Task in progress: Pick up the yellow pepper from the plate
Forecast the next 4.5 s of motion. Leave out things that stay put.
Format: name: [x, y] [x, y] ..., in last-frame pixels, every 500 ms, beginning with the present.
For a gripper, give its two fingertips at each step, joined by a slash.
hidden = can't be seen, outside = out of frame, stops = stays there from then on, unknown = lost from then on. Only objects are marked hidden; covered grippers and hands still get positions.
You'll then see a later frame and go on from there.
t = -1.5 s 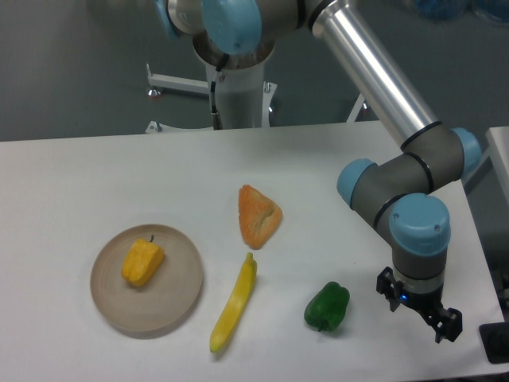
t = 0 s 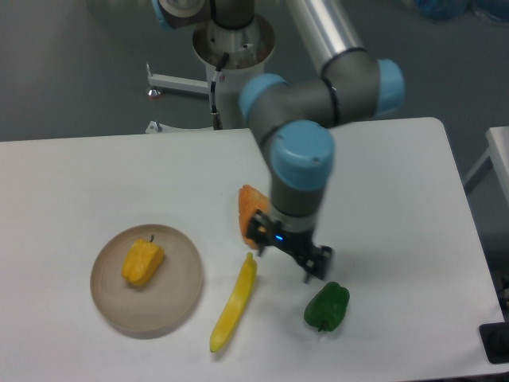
yellow pepper: [142, 262] [142, 262] [142, 262] [142, 262] [141, 263] [140, 264] [139, 265] [162, 265] [231, 265] [316, 260]
gripper: [306, 277]/[263, 253] [217, 251]/[174, 234] [180, 258]/[139, 241] [168, 259]/[130, 241] [162, 261]/[125, 243] [160, 261]/[127, 244] [154, 260]/[133, 248] [162, 260]/[142, 247] [247, 264]/[226, 251] [338, 258]/[316, 245]

